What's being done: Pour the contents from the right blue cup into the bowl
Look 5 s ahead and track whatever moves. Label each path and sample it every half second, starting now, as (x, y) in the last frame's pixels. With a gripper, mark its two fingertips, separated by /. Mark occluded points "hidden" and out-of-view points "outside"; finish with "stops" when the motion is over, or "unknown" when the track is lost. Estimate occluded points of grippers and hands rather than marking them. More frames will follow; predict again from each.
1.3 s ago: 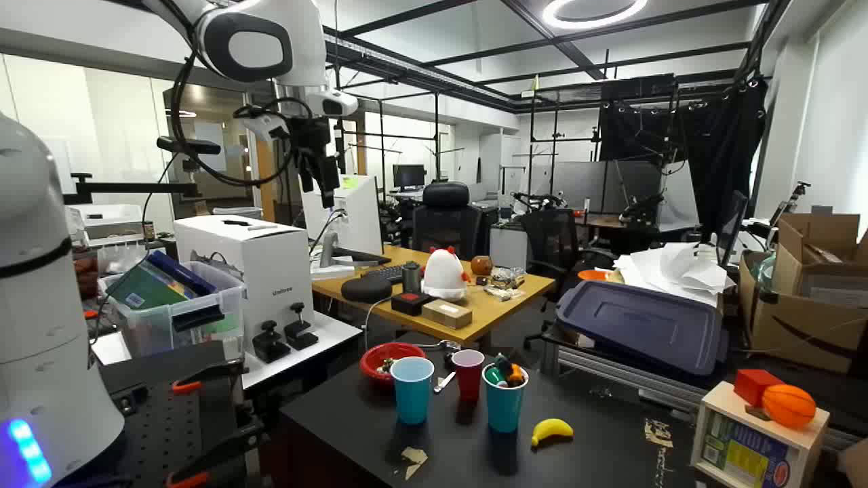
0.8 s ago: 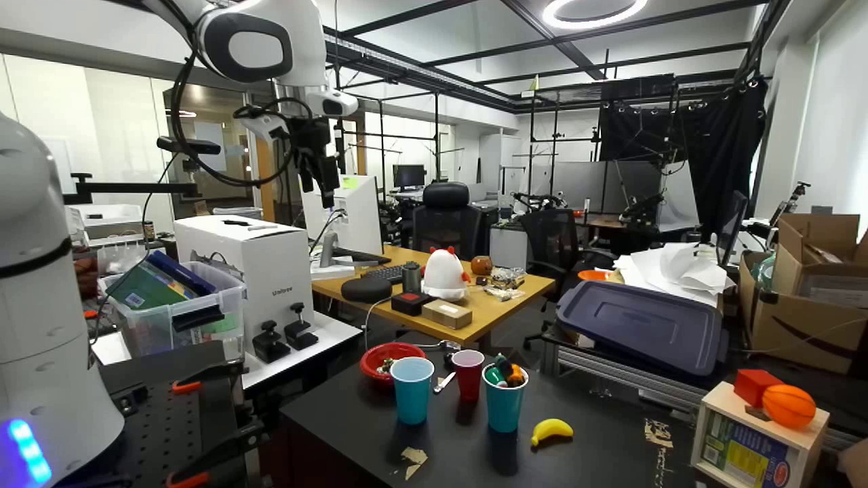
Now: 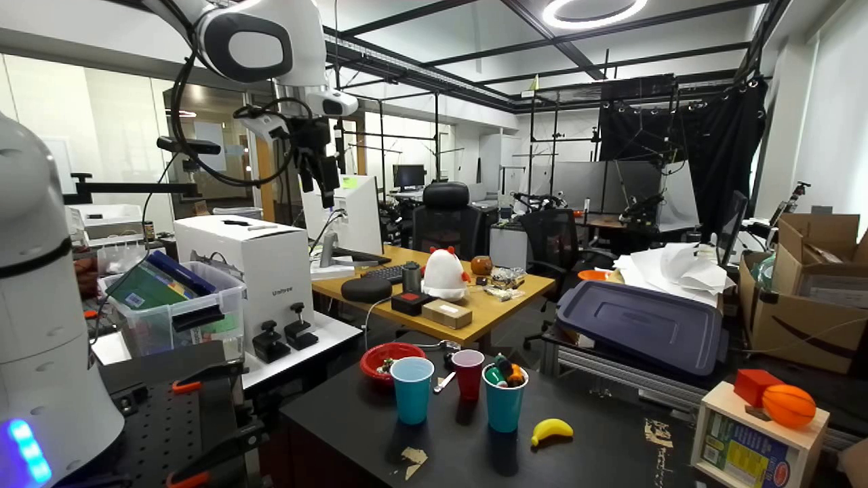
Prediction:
gripper: (330, 206)/(311, 192) (330, 206)/(311, 192) (330, 206)/(311, 192) (330, 206)/(311, 192) (332, 207)/(313, 192) (355, 211)/(338, 197) (402, 229)/(388, 211) (436, 246)/(420, 229) (459, 259)/(441, 241) (475, 285)/(453, 268) (474, 287)/(452, 270)

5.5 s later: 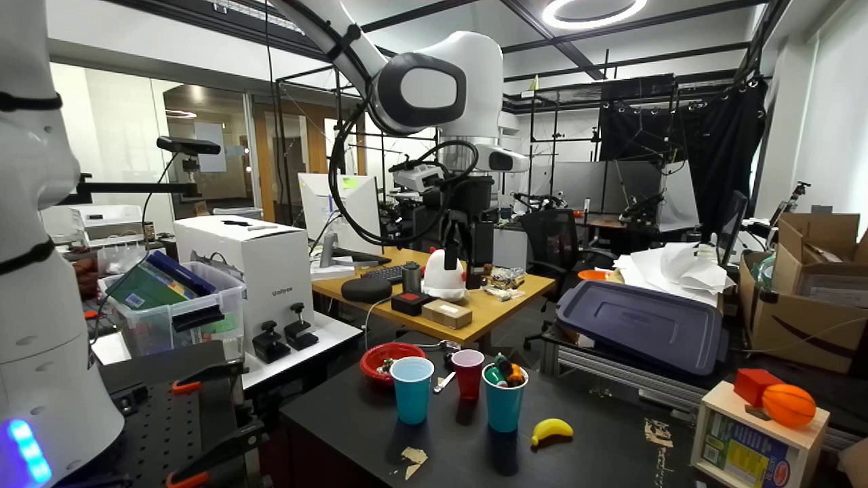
gripper: (474, 287)/(452, 270) (474, 289)/(452, 272) (480, 299)/(458, 280) (496, 315)/(474, 294) (508, 340)/(485, 317) (523, 355)/(500, 331) (531, 368)/(507, 342) (529, 376)/(506, 350) (529, 384)/(506, 357) (529, 391)/(507, 363) (531, 402)/(510, 372)

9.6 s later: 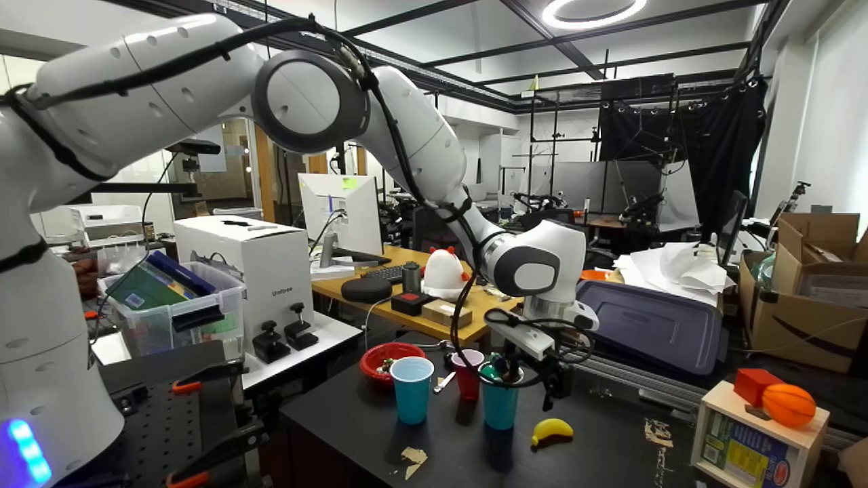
blue plastic cup: (500, 394) (500, 396) (499, 399) (497, 402) (490, 406) (475, 404) (461, 402) (453, 401) stops
small orange toy: hidden hidden hidden (508, 376) (493, 371) (474, 370) (456, 369) (446, 369) stops
gripper: (547, 408)/(514, 382) (539, 410)/(511, 387) (530, 406)/(522, 399) (526, 399)/(526, 399) (516, 393)/(516, 393) (512, 383)/(511, 382) (514, 382)/(513, 381) (516, 389)/(499, 375) (505, 387)/(473, 362) (488, 380)/(460, 358) (481, 386)/(455, 366)

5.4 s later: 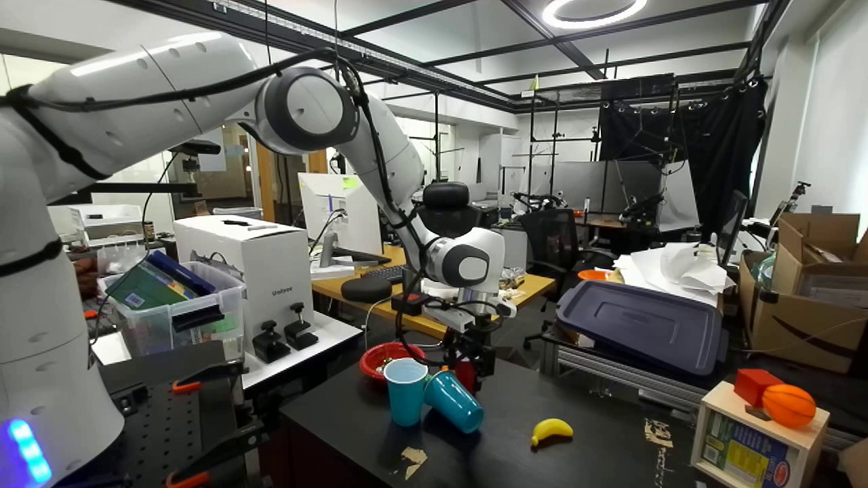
gripper: (477, 389)/(452, 372) (480, 388)/(457, 371) (486, 385)/(462, 370) (482, 382)/(458, 367) (474, 371)/(451, 356) (460, 374)/(438, 358) (455, 375)/(434, 359) (460, 385)/(438, 368) (472, 390)/(448, 376) (482, 389)/(458, 379) (477, 391)/(453, 382)

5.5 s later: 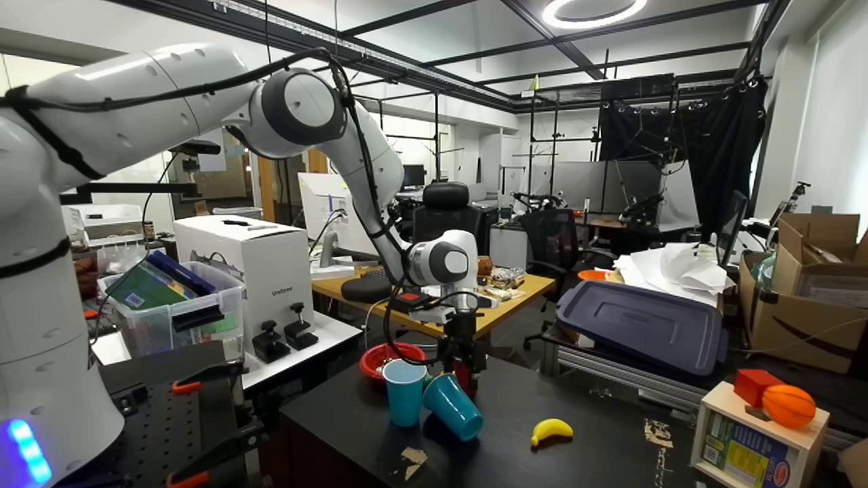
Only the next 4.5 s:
blue plastic cup: (452, 405) (453, 407) (461, 407) (476, 405) (492, 403) (507, 404) (522, 393) (499, 358) (468, 338) (454, 334)
gripper: (473, 389)/(450, 381) (477, 388)/(452, 381) (474, 394)/(458, 390) (469, 394)/(466, 394) (494, 387)/(493, 387) (517, 380)/(516, 380) (534, 373)/(532, 373) (514, 329)/(513, 329) (476, 319)/(475, 319) (463, 316)/(462, 316)

